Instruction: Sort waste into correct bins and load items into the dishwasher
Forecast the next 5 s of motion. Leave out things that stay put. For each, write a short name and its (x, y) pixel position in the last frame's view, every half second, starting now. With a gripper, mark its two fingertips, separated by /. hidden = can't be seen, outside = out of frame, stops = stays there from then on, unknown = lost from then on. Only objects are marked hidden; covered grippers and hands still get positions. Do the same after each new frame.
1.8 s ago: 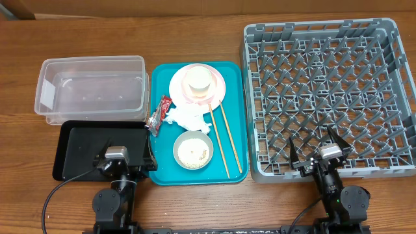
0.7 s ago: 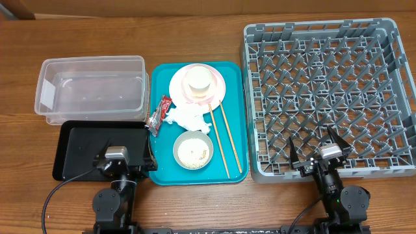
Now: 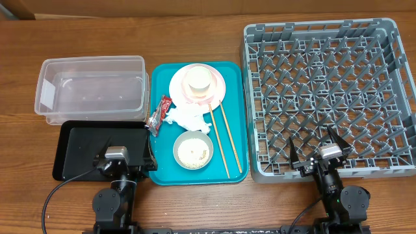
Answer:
robot's left gripper: (113, 138)/(147, 137) (113, 138)/(147, 137) (113, 138)/(147, 137) (113, 138)/(147, 137) (113, 138)/(147, 137) (113, 138)/(147, 137) (111, 137)/(147, 138) (126, 122)/(161, 115) (166, 119)/(166, 119) (174, 125)/(189, 121) (175, 126)/(194, 118)

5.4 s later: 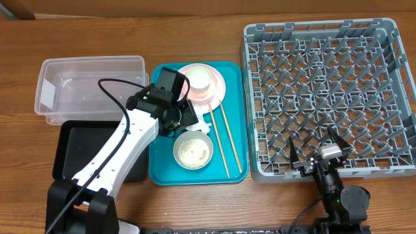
crumpled white napkin: (188, 118) (189, 119) (189, 117) (175, 106) (124, 95) (105, 90) (103, 99) hidden hidden (99, 98) (99, 98)
robot's left gripper: (175, 124)/(193, 117) (177, 131)/(194, 124) (186, 127)/(186, 127) (176, 104)/(176, 104) (113, 95)/(114, 95) (98, 91)/(99, 90) (97, 96)/(107, 88) (101, 86)/(118, 77) (158, 106)/(179, 105) (173, 118)/(194, 121) (154, 112)/(174, 115)

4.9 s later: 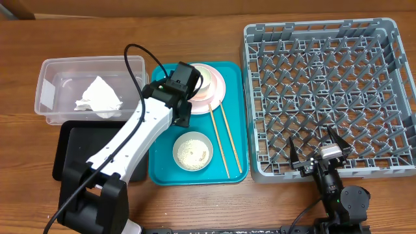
red and silver wrapper: hidden hidden hidden (161, 120) hidden hidden hidden hidden hidden (96, 96) hidden
robot's left gripper: (157, 112)/(178, 116) (150, 111)/(170, 113) (153, 115)/(170, 118) (162, 121)/(162, 121) (141, 76)/(141, 76) (90, 97)/(114, 87) (132, 91)/(151, 86) (119, 107)/(120, 107) (107, 117)/(108, 117) (102, 121)/(102, 121) (111, 97)/(111, 97)

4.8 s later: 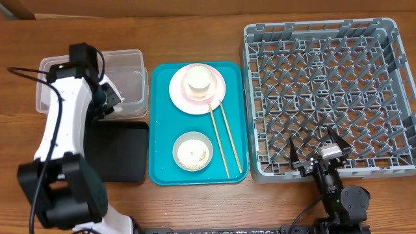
robot's left gripper: (107, 111)/(107, 111) (122, 89)/(122, 89) (133, 108)/(133, 108) (132, 92)/(132, 92) (176, 103)/(176, 103) (209, 131)/(209, 131) (211, 140)/(212, 140) (207, 142)/(217, 143) (207, 144)/(217, 145) (208, 146)/(216, 147) (207, 152)/(213, 152)

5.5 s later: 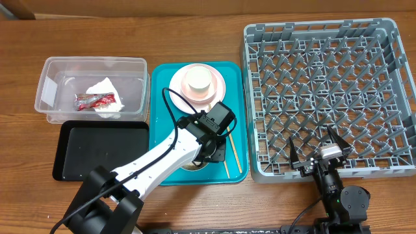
small grey bowl: (192, 151) (185, 151) (179, 151) (179, 151) (179, 151) (179, 151) (179, 151) (178, 152) (176, 148) (165, 142) (139, 135)
white rice: (192, 154) (187, 154) hidden hidden hidden hidden hidden hidden hidden (164, 146) (136, 140)
robot's left gripper: (208, 154)/(214, 154) (195, 151)/(202, 152) (194, 153)/(199, 154) (197, 153)/(200, 153) (196, 152)/(201, 153) (195, 155)/(200, 155) (195, 155)/(199, 155) (196, 156)/(197, 156) (194, 155)/(194, 155) (186, 142)/(186, 142) (136, 121)/(136, 120)

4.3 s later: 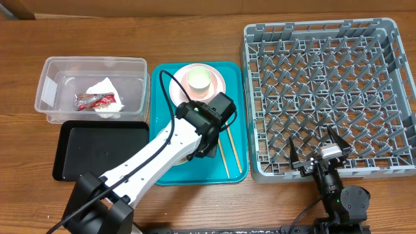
small grey bowl: (175, 145) (149, 138) (124, 131) (109, 131) (95, 131) (90, 130) (93, 132) (94, 133) (123, 124) (166, 133) (182, 144)
white rice: (175, 148) (147, 142) (120, 136) (108, 154) (106, 158) (105, 158) stops
robot's left gripper: (194, 149)/(194, 149) (156, 127)/(157, 127) (124, 119)/(124, 119) (105, 126)/(105, 126) (88, 131)/(88, 131) (88, 131)/(87, 131) (88, 132)/(88, 131) (87, 131)/(87, 131) (118, 116)/(118, 116) (193, 134)/(193, 134) (199, 146)/(200, 146)

